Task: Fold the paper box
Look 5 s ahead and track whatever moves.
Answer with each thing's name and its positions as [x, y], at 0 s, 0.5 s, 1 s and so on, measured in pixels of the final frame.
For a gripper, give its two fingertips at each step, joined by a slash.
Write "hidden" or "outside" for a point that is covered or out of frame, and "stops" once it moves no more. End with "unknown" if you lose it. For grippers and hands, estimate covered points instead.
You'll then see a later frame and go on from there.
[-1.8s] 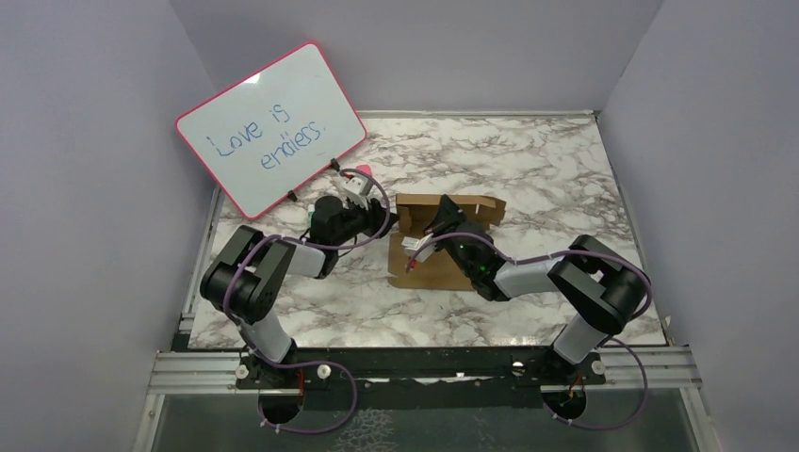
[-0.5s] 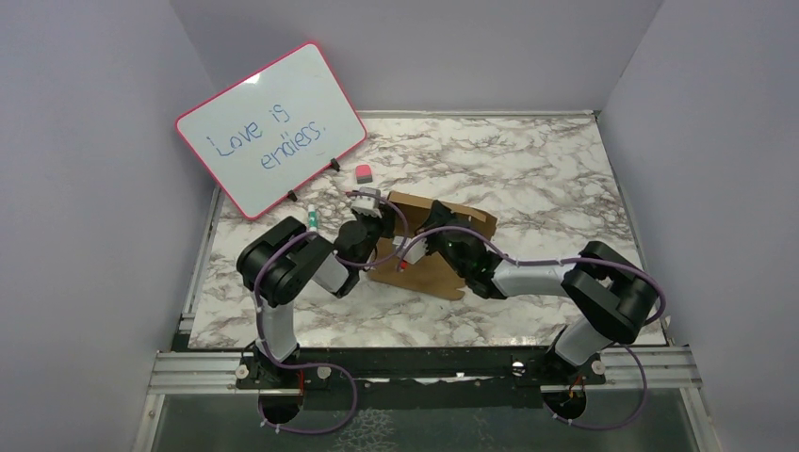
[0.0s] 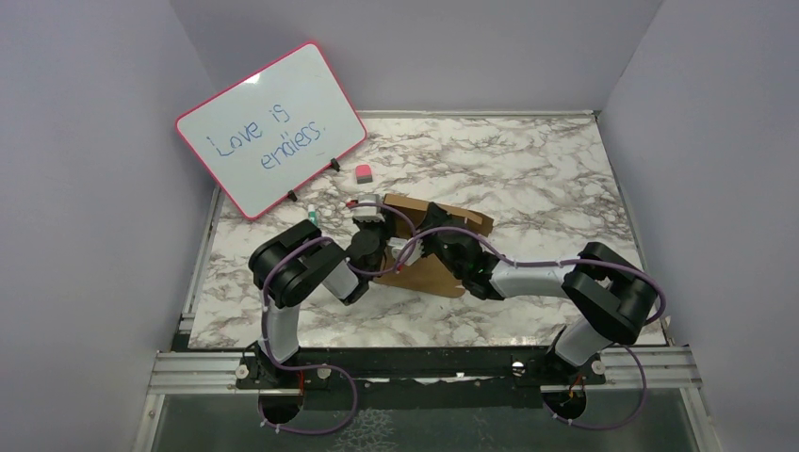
robot's left gripper: [385, 204]/[388, 204] [383, 208]/[390, 207] [384, 206]/[387, 206] [385, 205]/[388, 204] [386, 204]/[389, 203] [378, 210]/[386, 209] [370, 220]/[383, 219] [349, 236]/[363, 235] [371, 223]/[385, 223] [369, 221]/[380, 221] [369, 217]/[378, 217]

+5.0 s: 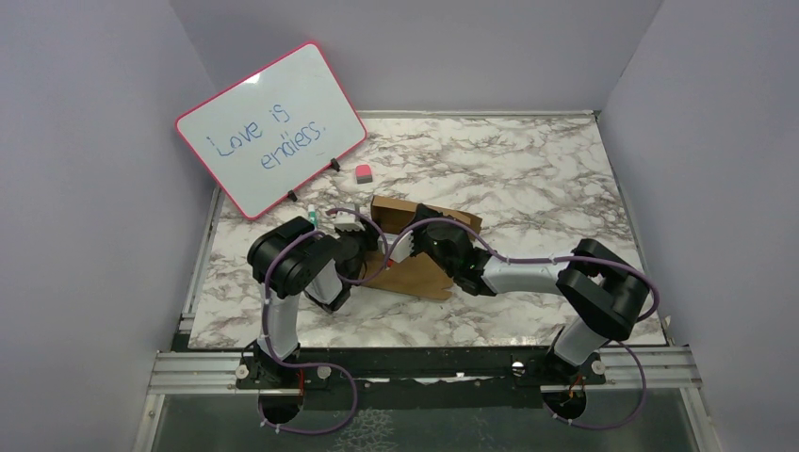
brown cardboard box: [419, 247] [417, 250] [407, 260] [404, 258] [400, 256] stops
robot's left gripper: [369, 217]/[378, 217] [372, 221]/[377, 221] [363, 240]/[370, 240] [355, 236]/[368, 237] [352, 224]/[365, 224] [358, 216]/[370, 217] [363, 215]/[366, 215] [359, 215]/[366, 215] [342, 227]/[356, 226] [325, 212]/[345, 207] [338, 195]/[357, 188]
robot's right gripper: [417, 208]/[417, 207] [415, 213]/[415, 212] [407, 234]/[407, 233] [405, 228]/[405, 227] [406, 220]/[406, 219] [406, 221]/[406, 220] [405, 221]/[405, 220] [404, 221]/[404, 220] [404, 220]/[404, 218] [404, 226]/[404, 216] [404, 230]/[412, 206]

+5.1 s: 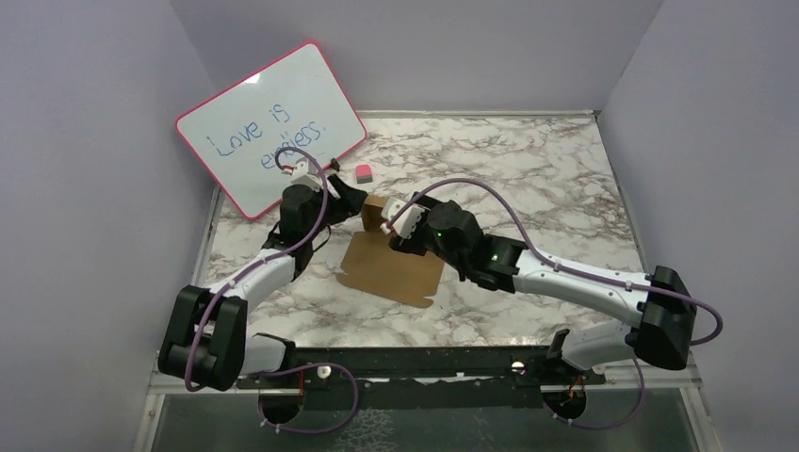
brown cardboard box: [397, 252] [397, 252] [397, 253] [397, 253] [398, 251] [398, 249] [397, 245] [397, 242] [396, 242] [392, 240] [389, 236]
robot's left gripper: [346, 198]/[365, 192] [359, 198]/[375, 193] [365, 202]/[378, 197] [366, 202]/[378, 198] [362, 211]/[373, 207] [349, 219]/[364, 213] [336, 187]/[356, 182] [374, 193]/[399, 195] [396, 230]/[420, 239] [405, 232]/[427, 244] [410, 227]/[434, 242]
robot's right gripper: [404, 227]/[419, 200] [430, 220]/[454, 210] [436, 217]/[453, 215] [434, 222]/[447, 222] [434, 213]/[442, 214] [423, 205]/[433, 205] [445, 185]/[461, 183] [452, 206]/[466, 201] [448, 207]/[459, 200] [449, 209]/[450, 208] [446, 215]/[447, 214]

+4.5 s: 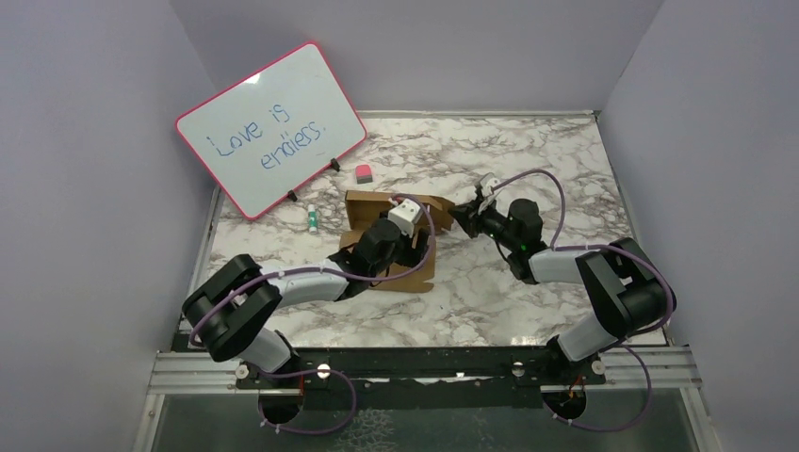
brown cardboard box: [392, 240] [389, 236] [386, 232] [383, 228] [368, 227] [366, 230] [365, 231] [365, 233] [366, 240] stops
green and white marker: [312, 218] [312, 218] [312, 218] [312, 218] [310, 217] [297, 216] [285, 218] [277, 218] stops
robot's left gripper: [404, 233]/[427, 245] [409, 228]/[433, 243] [409, 223]/[432, 236] [405, 219]/[425, 227] [394, 223]/[412, 228] [388, 229]/[404, 233] [382, 225]/[406, 232] [382, 224]/[407, 233] [385, 224]/[410, 236] [393, 227]/[421, 240] [387, 225]/[408, 232]
robot's right gripper: [449, 209]/[451, 208] [446, 215]/[447, 214] [444, 216]/[445, 216] [443, 219]/[444, 218] [442, 221]/[443, 219] [440, 217]/[446, 209] [421, 220]/[428, 208] [420, 214]/[421, 213] [423, 218]/[424, 217] [426, 223]/[426, 223] [427, 224]/[427, 224]

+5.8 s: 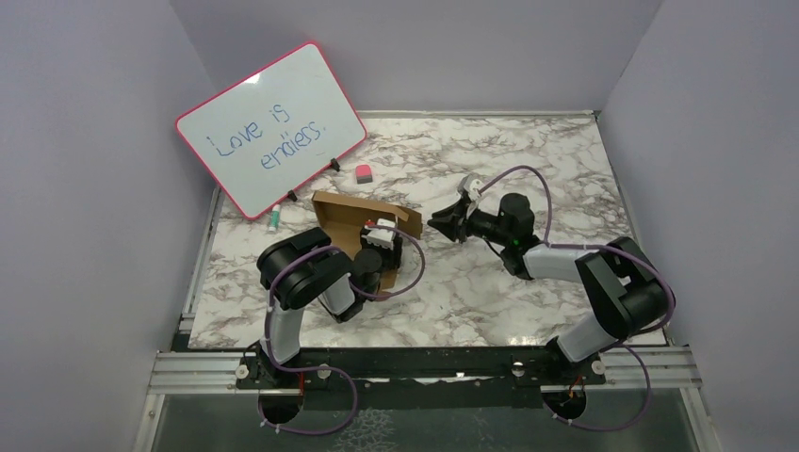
brown cardboard box: [361, 240] [361, 240] [357, 241] [355, 240] [353, 235] [349, 239] [345, 240] [343, 242] [342, 244] [345, 243] [347, 235]
robot's left gripper: [383, 232]/[400, 237] [383, 235]/[396, 238] [386, 237]/[398, 239] [387, 238]/[398, 240] [385, 240]/[396, 243] [384, 234]/[398, 238] [376, 239]/[393, 243] [365, 255]/[377, 256] [376, 254]/[384, 255] [381, 257]/[390, 259] [368, 254]/[377, 255]
robot's right gripper: [428, 221]/[431, 215] [423, 219]/[427, 213] [409, 229]/[412, 223] [404, 231]/[407, 224] [399, 232]/[402, 226] [400, 233]/[403, 226] [401, 236]/[404, 230] [401, 241]/[404, 234] stops

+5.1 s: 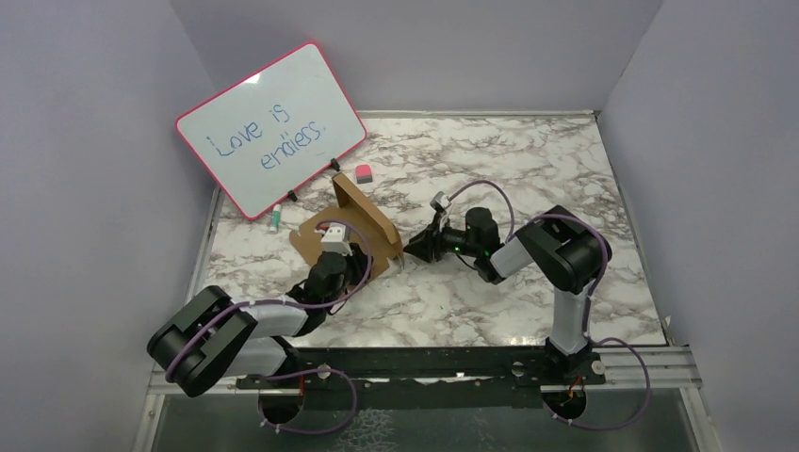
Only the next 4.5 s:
brown cardboard box: [347, 234] [348, 231] [351, 241] [355, 255] [371, 272] stops
robot's left gripper: [362, 256]/[371, 256] [368, 256]/[375, 256] [376, 259]/[384, 259] [384, 260]/[391, 261] [393, 262]/[398, 264] [392, 255]/[402, 258] [368, 212]/[390, 217] [344, 227]/[363, 232] [350, 232]/[362, 235] [353, 232]/[364, 236]
robot's right gripper: [403, 248]/[408, 242] [401, 257]/[406, 250] [399, 247]/[405, 239] [393, 233]/[400, 223] [385, 241]/[391, 229] [393, 249]/[399, 236] [400, 224]/[409, 209] [389, 217]/[396, 201] [388, 217]/[390, 210] [392, 222]/[396, 208]

